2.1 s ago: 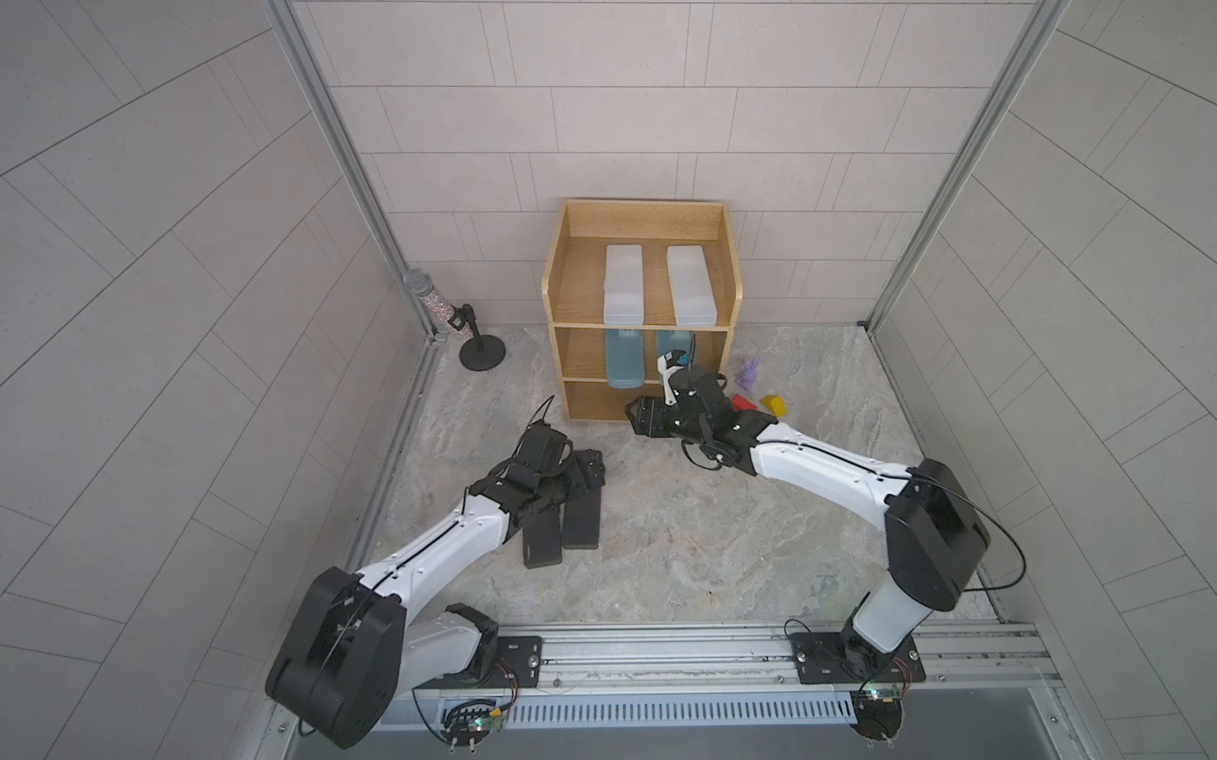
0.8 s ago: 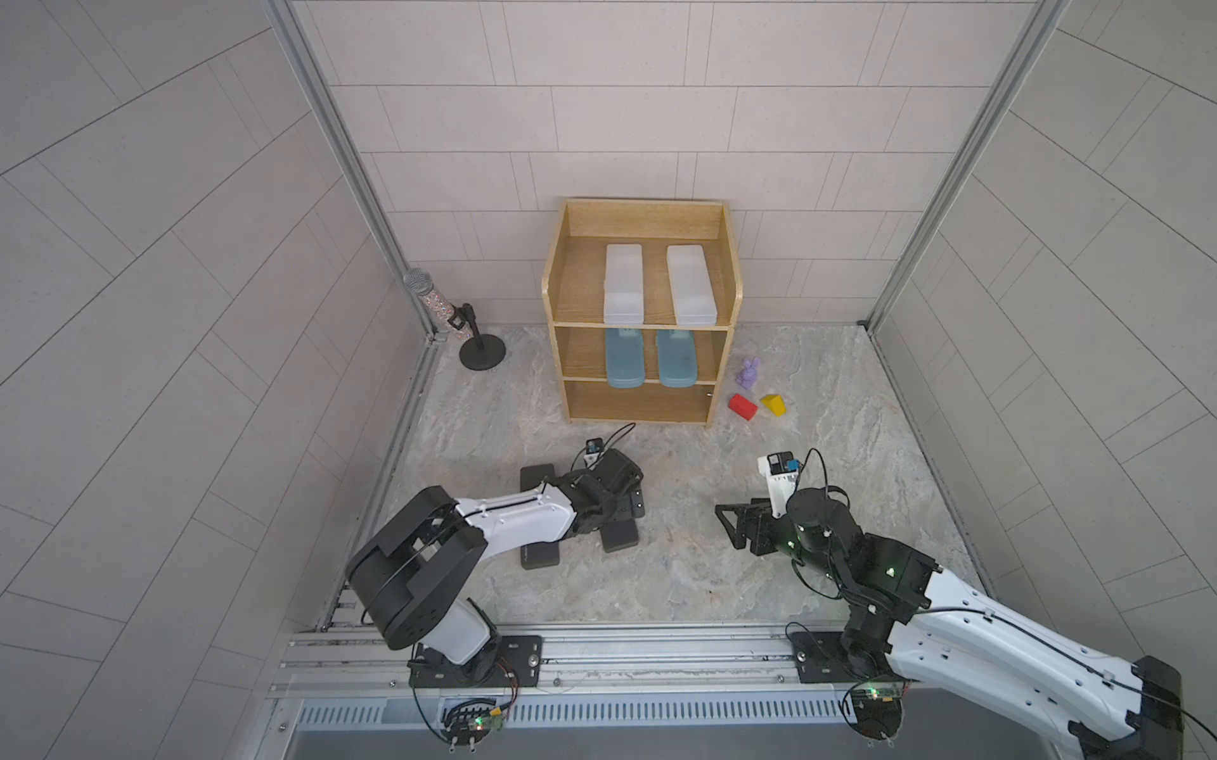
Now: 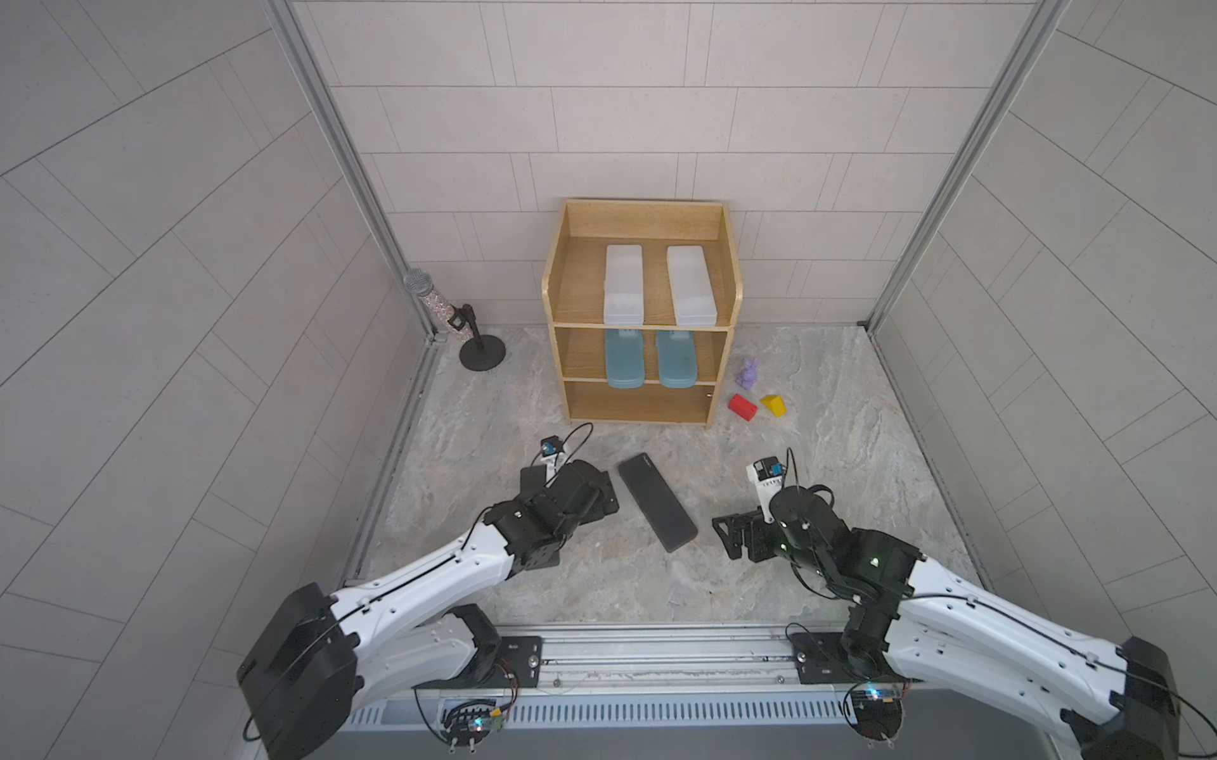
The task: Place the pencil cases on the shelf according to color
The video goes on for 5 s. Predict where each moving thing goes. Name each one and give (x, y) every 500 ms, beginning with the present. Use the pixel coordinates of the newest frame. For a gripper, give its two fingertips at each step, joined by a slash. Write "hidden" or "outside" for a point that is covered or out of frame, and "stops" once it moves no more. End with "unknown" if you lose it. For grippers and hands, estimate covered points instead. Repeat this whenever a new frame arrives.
black pencil case: (656, 502) (656, 502) (656, 502) (657, 501) (662, 500) (683, 466) (685, 428) (680, 411) stops
left gripper: (608, 477)/(616, 509) (586, 509)/(586, 540) (584, 511)/(582, 541) (584, 509)/(584, 539) (584, 507)/(586, 536) (584, 506)/(588, 534) stops
right gripper: (713, 521)/(732, 557) (683, 524)/(694, 555) (654, 536)/(667, 566) (653, 534)/(666, 565) (660, 534)/(669, 560) (676, 499)/(682, 524) (676, 456)/(677, 480) (668, 435)/(667, 459) (671, 437)/(672, 462) (679, 466)/(681, 496) (676, 467)/(680, 494)

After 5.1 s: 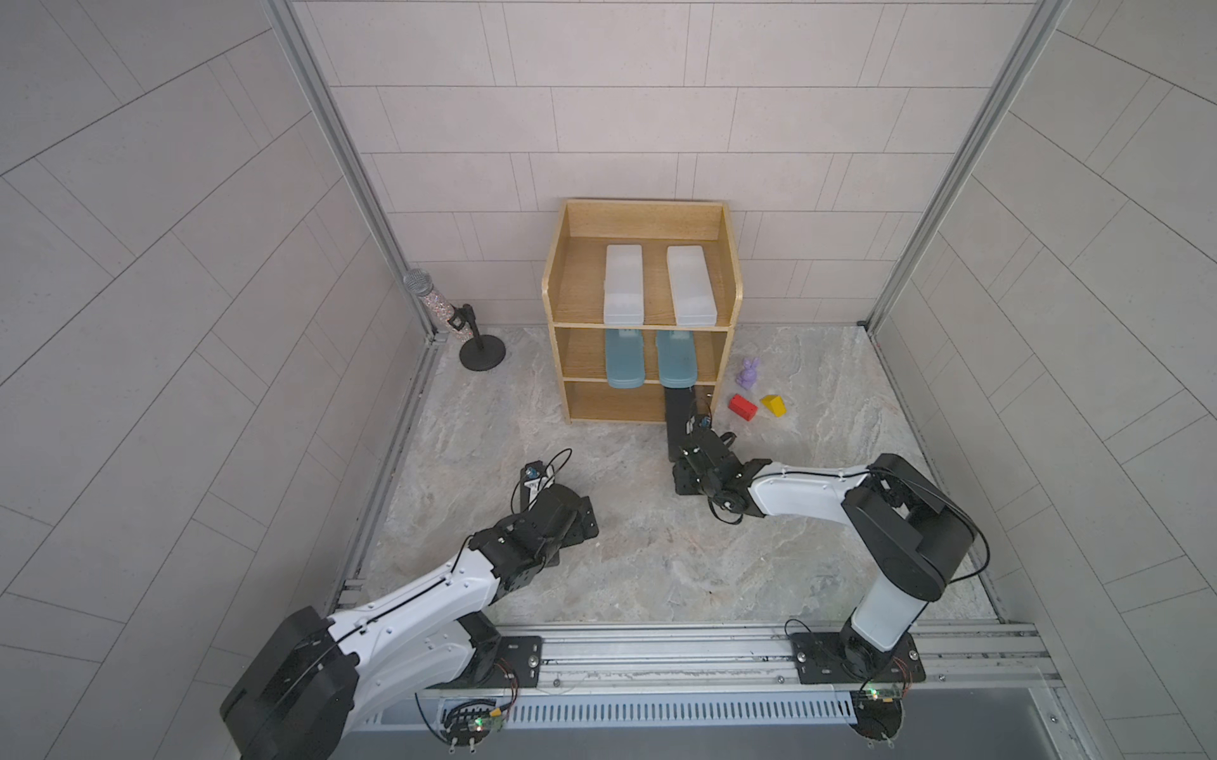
black pencil case: (540, 515) (540, 515) (540, 515) (561, 515) (596, 512) (601, 511) (601, 511) (602, 510) (615, 506) (623, 469) (616, 426)
left gripper: (588, 500)/(597, 534) (574, 493)/(584, 528) (561, 485)/(570, 521) (587, 501)/(595, 535) (614, 492)/(622, 526) (569, 488)/(581, 521) (541, 490)/(557, 521) stops
right gripper: (675, 465)/(679, 492) (679, 465)/(683, 494) (682, 465)/(688, 496) (702, 492)/(711, 524) (697, 499)/(708, 533) (636, 520)/(648, 552) (593, 540)/(604, 572) (585, 546)/(599, 577) (605, 545)/(619, 575) (614, 507)/(621, 535) (604, 458)/(605, 484)

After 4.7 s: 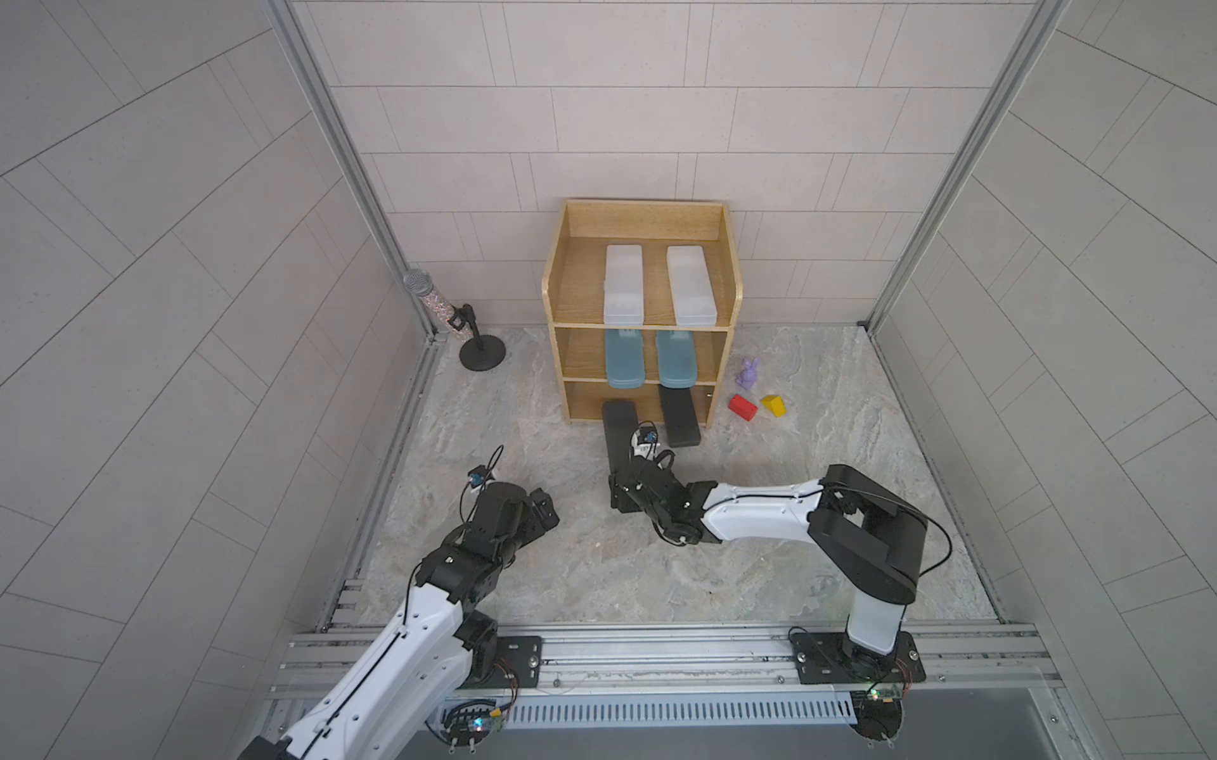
black pencil case: (622, 446) (612, 412) (609, 407) (610, 411) (612, 416) (612, 415) (608, 408) stops
left gripper: (542, 490)/(557, 522) (546, 492)/(561, 524) (548, 491)/(563, 524) (547, 493)/(562, 527) (546, 496)/(561, 530) (546, 496)/(561, 530) (545, 495)/(561, 530) (544, 492)/(559, 527) (530, 474)/(548, 508) (500, 465)/(533, 482) (463, 465)/(516, 456)
right gripper: (612, 481)/(616, 509) (599, 443)/(597, 467) (596, 436)/(593, 461) (607, 444)/(606, 469) (620, 458)/(620, 483) (617, 464)/(619, 490) (606, 449)/(608, 474) (602, 445)/(607, 470) (647, 454)/(653, 486) (716, 446)/(740, 474) (771, 439)/(825, 458)

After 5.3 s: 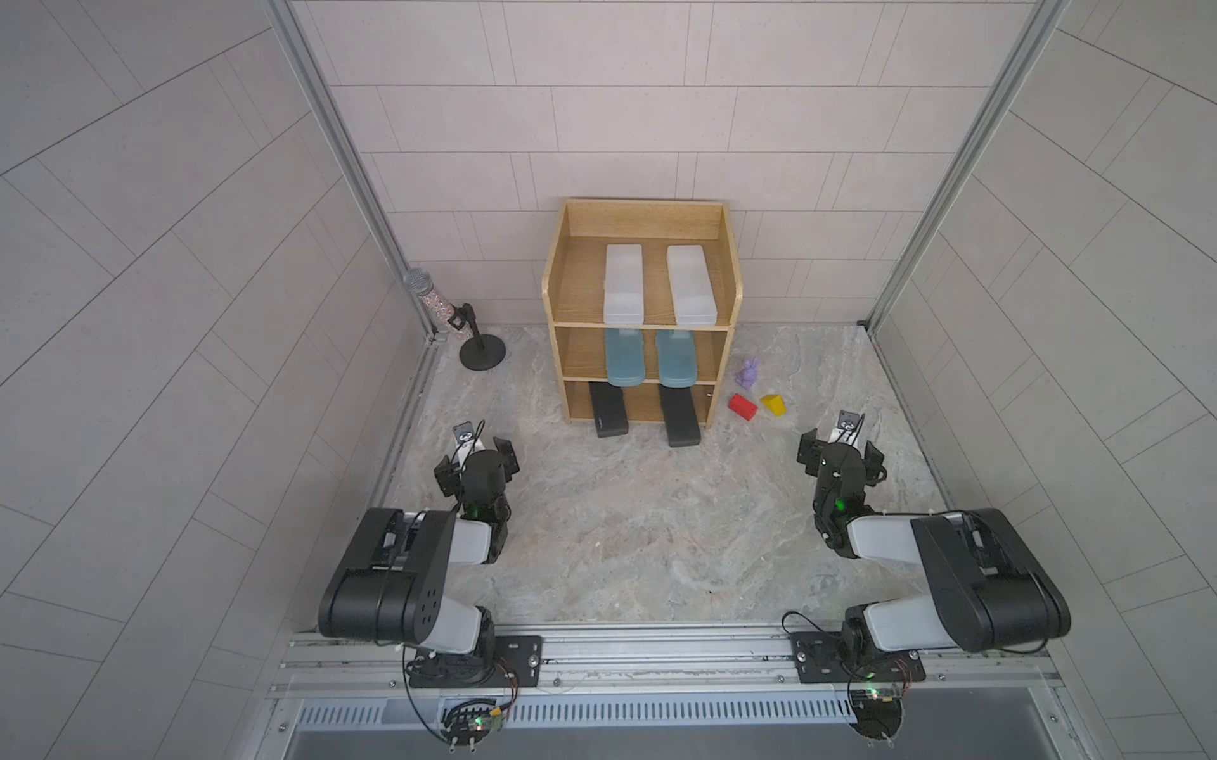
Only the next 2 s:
left gripper: (441, 465)/(506, 441) (452, 447)/(518, 429) (454, 441)/(521, 426) stops

